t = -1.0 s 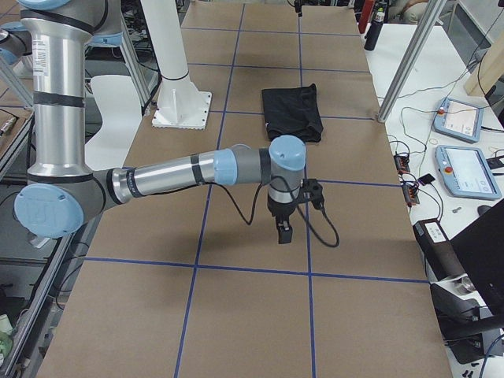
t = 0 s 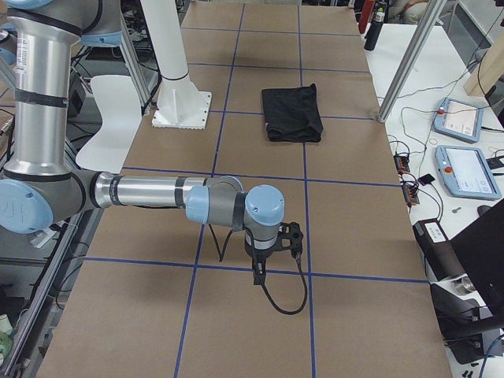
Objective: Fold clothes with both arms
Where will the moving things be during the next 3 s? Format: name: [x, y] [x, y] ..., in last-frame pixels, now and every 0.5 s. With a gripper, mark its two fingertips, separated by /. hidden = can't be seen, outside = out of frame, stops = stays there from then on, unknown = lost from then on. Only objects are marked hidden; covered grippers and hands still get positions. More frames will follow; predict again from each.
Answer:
robot's right gripper: [257, 248]/[258, 277] [263, 243]/[264, 271] stops

